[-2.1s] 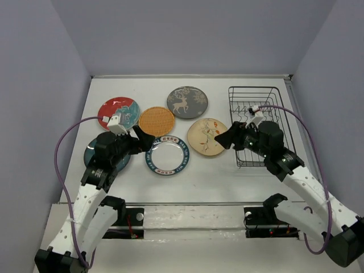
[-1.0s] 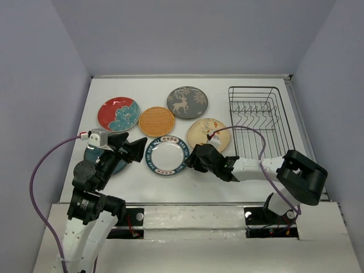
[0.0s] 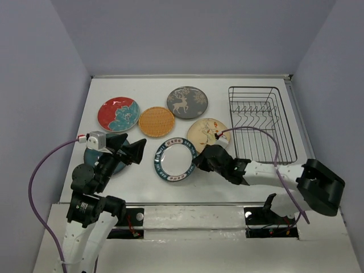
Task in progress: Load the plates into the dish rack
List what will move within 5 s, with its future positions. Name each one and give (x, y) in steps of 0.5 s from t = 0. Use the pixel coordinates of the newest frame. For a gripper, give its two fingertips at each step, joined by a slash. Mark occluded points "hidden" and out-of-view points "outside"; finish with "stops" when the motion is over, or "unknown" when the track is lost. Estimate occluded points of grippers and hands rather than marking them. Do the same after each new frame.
white plate with green lettered rim: (176, 159) (211, 107) (279, 85) (280, 90) (279, 98) (275, 108) stops
dark teal plate: (107, 155) (107, 155) (107, 155) (107, 155) (107, 155) (107, 155) (107, 155) (107, 155) (107, 155) (118, 157) (181, 124)
robot's left gripper: (127, 133)/(145, 138) (125, 135)/(143, 141) (128, 138)/(145, 146) (130, 140)/(146, 149) (130, 140)/(146, 149) (130, 140)/(147, 149) (118, 137)/(136, 138) (94, 137)/(113, 132) (100, 135)/(120, 130) (100, 135)/(119, 131) (97, 136)/(116, 132)
robot's right gripper: (193, 160)/(193, 160) (236, 101)/(236, 101) (302, 89)/(302, 89) (295, 93)/(295, 93) (294, 96)/(294, 96) (283, 101)/(298, 103) (211, 96)/(222, 97) (140, 152)/(147, 152) (121, 152)/(127, 154) (129, 157)/(129, 157) (177, 129)/(178, 129)

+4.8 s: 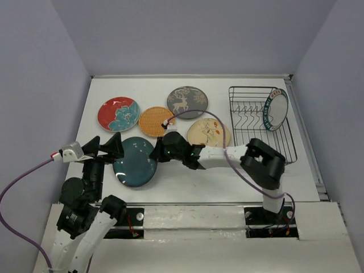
dark teal plate: (135, 162) (228, 86) hidden (267, 96) (271, 96) (270, 102) (267, 109) stops
robot's left gripper: (98, 135)/(118, 131) (96, 137)/(115, 135) (99, 137)/(118, 136) (100, 137)/(119, 136) (100, 137)/(119, 136) (100, 137)/(119, 136) (101, 137)/(119, 136) (106, 134)/(125, 133) (112, 132)/(133, 130) stops
robot's right gripper: (150, 154)/(151, 154) (270, 85)/(271, 85) (284, 85)/(285, 85) (280, 93)/(280, 93) (284, 91)/(285, 91) (285, 97)/(286, 97) (274, 104)/(286, 104) (254, 91)/(270, 95) (187, 123)/(192, 125) (169, 124)/(175, 127) (170, 126)/(170, 126)

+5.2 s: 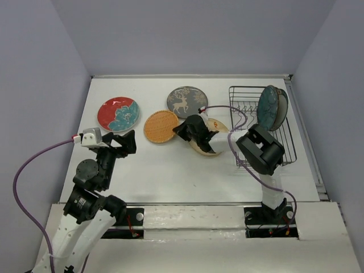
orange woven plate: (161, 126) (205, 85) (262, 83) hidden hidden (263, 112) stops
red plate with teal flower: (118, 114) (118, 114) (118, 114) (118, 114) (118, 114) (118, 114) (118, 114) (118, 114) (119, 115) (127, 121) (143, 136)
robot's left gripper: (113, 132)/(133, 130) (109, 133)/(129, 131) (109, 133)/(129, 132) (110, 133)/(130, 133) (110, 133)/(130, 133) (113, 132)/(133, 132) (107, 132)/(127, 129) stops
robot's right gripper: (174, 129)/(175, 129) (220, 90)/(220, 90) (268, 90)/(268, 90) (275, 98)/(275, 98) (266, 108)/(267, 108) (255, 105)/(270, 107) (170, 109)/(180, 110) (138, 116)/(147, 118) (132, 121)/(135, 122) (146, 129)/(146, 130) (156, 139)/(160, 142)

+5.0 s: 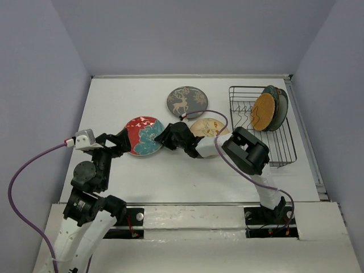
red plate with teal flower: (143, 136) (139, 135) (194, 105) (260, 80) (265, 93) (259, 104) (256, 108) stops
robot's left gripper: (106, 133)/(125, 128) (105, 133)/(125, 128) (104, 133)/(124, 129) (107, 133)/(126, 131) (109, 133)/(128, 131) (118, 132)/(137, 131) (153, 138)/(168, 137) (173, 142)/(184, 139) (187, 131)/(195, 130) (191, 132)/(197, 131) (177, 125)/(188, 123)
robot's right gripper: (156, 139)/(160, 142) (156, 139)/(156, 139) (199, 97)/(199, 97) (274, 81)/(275, 81) (277, 94)/(277, 94) (270, 102)/(270, 102) (257, 103)/(273, 106) (260, 99)/(277, 105) (247, 113)/(260, 117) (240, 117)/(252, 120) (239, 117)/(251, 119)

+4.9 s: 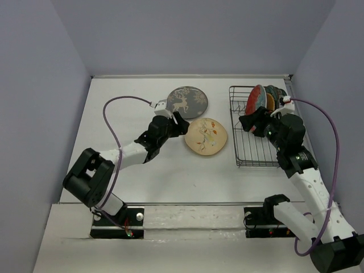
beige plate with bird pattern: (206, 136) (207, 136) (205, 136) (186, 136) (184, 140) (187, 141) (217, 101) (246, 86) hidden (249, 110) (250, 109)
robot's left gripper: (178, 124)/(189, 123) (183, 134)/(192, 133) (186, 134)/(186, 134) (164, 135)/(164, 135) (163, 134)/(163, 134) (161, 131)/(167, 130) (134, 121)/(151, 123) (135, 127)/(152, 129) (135, 127)/(153, 129) (141, 129)/(158, 130) (157, 130)/(172, 125)
robot's right gripper: (239, 117)/(251, 119) (238, 119)/(249, 122) (230, 124)/(240, 125) (204, 137)/(216, 135) (195, 137)/(204, 134) (196, 137)/(197, 137) (230, 100)/(232, 100) (259, 86)/(261, 86) (263, 92)/(265, 91) (250, 104)/(259, 104) (249, 91)/(267, 94)

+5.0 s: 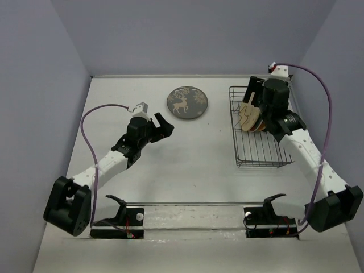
grey reindeer plate: (187, 102) (188, 102) (189, 102) (188, 115) (184, 133) (186, 132) (190, 126) (214, 104) (251, 87) (248, 94) (248, 96)
robot's left gripper: (158, 130)/(172, 125) (159, 113)/(171, 106) (173, 106)/(176, 104) (169, 119)/(169, 119) (163, 126)/(163, 126) (163, 130)/(163, 130) (162, 130)/(164, 129) (139, 118)/(154, 120) (138, 129)/(155, 132) stops
robot's right gripper: (249, 90)/(267, 93) (232, 117)/(245, 117) (225, 123)/(236, 123) (213, 121)/(225, 121) (201, 125)/(213, 125) (198, 124)/(203, 124) (197, 132)/(197, 132) (228, 105)/(229, 105) (260, 90)/(262, 90) (256, 100)/(258, 99) (255, 100)/(258, 99)

